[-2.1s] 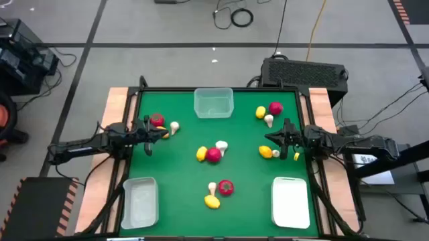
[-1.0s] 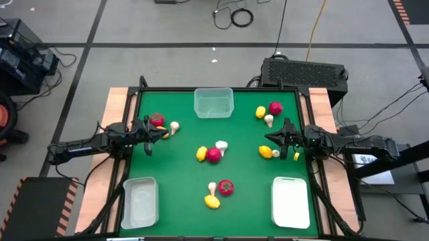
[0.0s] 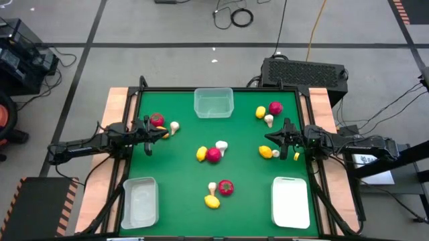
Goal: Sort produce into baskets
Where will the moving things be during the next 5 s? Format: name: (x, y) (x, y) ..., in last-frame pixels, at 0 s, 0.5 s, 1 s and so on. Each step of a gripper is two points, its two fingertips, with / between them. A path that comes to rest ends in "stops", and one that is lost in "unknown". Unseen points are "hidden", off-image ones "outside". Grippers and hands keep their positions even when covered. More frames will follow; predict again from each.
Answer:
robot's left gripper: (169, 132)/(169, 132) (169, 132)/(169, 132) (169, 132)/(169, 132) (169, 132)/(169, 132) (168, 131)/(168, 131) (167, 128)/(167, 128) (162, 125)/(162, 125) (167, 116)/(167, 116) (195, 112)/(195, 120) (218, 131)/(217, 145) (216, 148)/(214, 162)
robot's right gripper: (264, 136)/(264, 136) (264, 136)/(264, 136) (264, 136)/(264, 136) (264, 136)/(264, 136) (265, 132)/(265, 132) (265, 135)/(265, 135) (258, 130)/(258, 130) (244, 123)/(244, 123) (233, 133)/(233, 133) (236, 148)/(236, 148) (238, 155)/(238, 155)

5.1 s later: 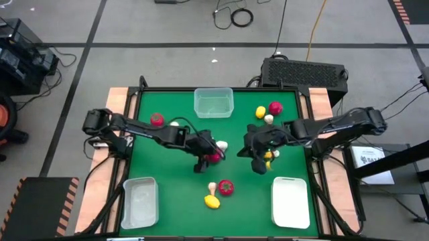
red tomato: (213, 155) (213, 155) (214, 156) (214, 156) (214, 156) (211, 156) (195, 158) (173, 163) (138, 183) (139, 196) (138, 196)
yellow lemon: hidden (202, 154) (201, 154) (200, 154) (200, 154) (199, 154) (193, 152) (189, 151) stops
robot's left gripper: (217, 150)/(215, 163) (216, 148)/(215, 162) (218, 151)/(217, 164) (217, 151)/(216, 164) (213, 151)/(214, 164) (214, 151)/(214, 162) (210, 137)/(211, 149) (171, 158)/(173, 169) (141, 176)/(138, 189) (146, 188)/(141, 202) (149, 185)/(146, 198)
robot's right gripper: (237, 156)/(237, 156) (235, 163)/(235, 158) (235, 163)/(234, 157) (235, 163)/(234, 157) (235, 162)/(234, 156) (235, 162)/(234, 156) (233, 159)/(231, 153) (229, 157)/(228, 151) (219, 166)/(219, 160) (205, 185)/(205, 179) (203, 191)/(203, 185)

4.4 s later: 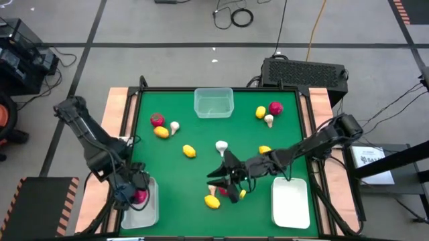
red tomato: (139, 195) (139, 196) (138, 196) (138, 196) (137, 200) (136, 204) (136, 204) (138, 199) (138, 199) (137, 204) (140, 199)
robot's left gripper: (145, 189)/(140, 202) (148, 185)/(146, 198) (149, 184)/(146, 198) (148, 184)/(147, 201) (161, 177)/(162, 194) (173, 140)/(182, 152) (152, 115)/(166, 120) (149, 116)/(162, 120) (151, 119)/(164, 122) (153, 116)/(166, 119) (155, 117)/(166, 119)
robot's right gripper: (207, 182)/(207, 177) (202, 189)/(202, 183) (205, 195)/(204, 189) (207, 197)/(206, 191) (221, 192)/(220, 186) (237, 186)/(236, 180) (239, 186)/(238, 180) stops

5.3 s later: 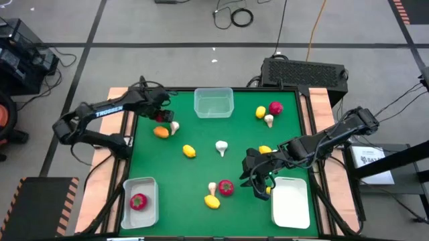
red tomato: (159, 115) (164, 139) (156, 196) (143, 193) (145, 190) hidden hidden (149, 194) stops
robot's left gripper: (155, 115)/(166, 118) (161, 139)/(170, 143) (152, 195)/(155, 205) (137, 188)/(142, 201) (140, 185)/(145, 200) (141, 187)/(146, 203) (186, 179)/(189, 196) (228, 171)/(225, 190) (235, 177)/(230, 195) (230, 180)/(225, 197) (231, 180)/(226, 196)
robot's right gripper: (241, 186)/(240, 180) (239, 185)/(238, 179) (230, 180)/(229, 173) (228, 175)/(227, 169) (228, 175)/(227, 168) (228, 175)/(227, 168) (231, 178)/(231, 172) (243, 189)/(243, 184) (252, 194)/(252, 188) stops

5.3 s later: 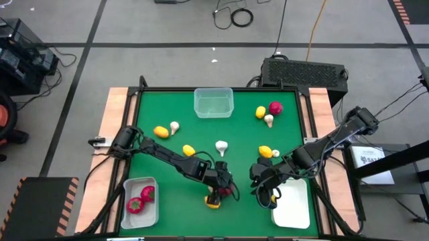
red tomato: (226, 188) (200, 176) (152, 189) (138, 194) (138, 193) (137, 191) stops
robot's left gripper: (230, 181)/(227, 195) (198, 167)/(197, 182) (149, 181)/(151, 196) (132, 182)/(135, 196) (130, 181)/(135, 198) (144, 180)/(149, 197) (177, 160)/(182, 178) (196, 140)/(201, 156) (196, 133)/(203, 148) stops
robot's right gripper: (251, 193)/(251, 188) (248, 189)/(248, 183) (240, 182)/(240, 176) (236, 178)/(236, 172) (236, 178)/(236, 172) (234, 171)/(234, 165) (240, 141)/(243, 137) (264, 110)/(272, 107) (270, 102)/(283, 98) (271, 104)/(284, 101) (271, 108)/(283, 103)

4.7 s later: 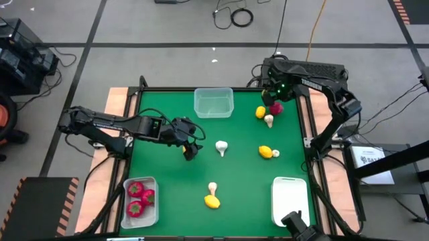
red tomato: (276, 108) (276, 108) (275, 107) (274, 106) (245, 133) (216, 161) (187, 189) (171, 195) (155, 201) (149, 200) (148, 195)
robot's left gripper: (195, 133)/(203, 146) (195, 131)/(203, 144) (195, 130)/(203, 143) (195, 130)/(203, 143) (183, 133)/(192, 147) (157, 147)/(164, 162) (146, 160)/(151, 177) (140, 160)/(146, 176) (138, 156)/(145, 172) (139, 157)/(146, 173) (140, 161)/(147, 177)
robot's right gripper: (271, 107)/(283, 103) (271, 108)/(284, 103) (271, 112)/(284, 108) (269, 109)/(280, 106) (261, 102)/(271, 100) (223, 144)/(226, 135) (185, 197)/(184, 182) (151, 210)/(148, 193) (147, 212)/(145, 195) (148, 211)/(146, 193) (147, 204)/(147, 186)

